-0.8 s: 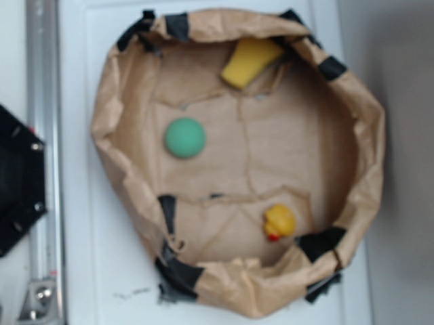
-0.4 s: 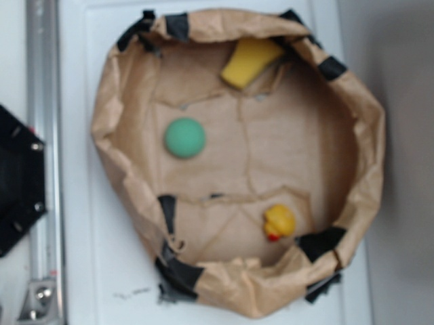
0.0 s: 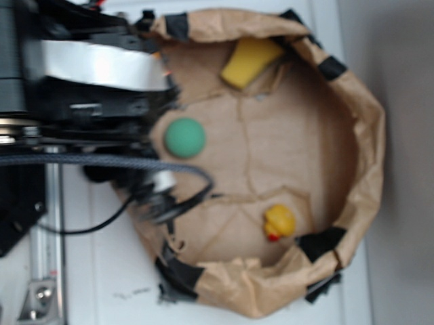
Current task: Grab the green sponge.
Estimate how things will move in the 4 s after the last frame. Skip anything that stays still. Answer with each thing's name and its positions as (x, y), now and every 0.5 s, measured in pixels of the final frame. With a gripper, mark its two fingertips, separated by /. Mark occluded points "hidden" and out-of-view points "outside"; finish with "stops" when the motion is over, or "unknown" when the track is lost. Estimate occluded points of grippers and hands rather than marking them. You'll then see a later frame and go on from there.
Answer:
black robot gripper: (170, 91)/(157, 183) (212, 82)/(212, 160) (254, 72)/(266, 138) (267, 61)/(282, 126) (261, 51)/(271, 122) (234, 41)/(251, 110) (222, 34)/(242, 99) (236, 28)/(256, 91) (247, 35)/(264, 85)

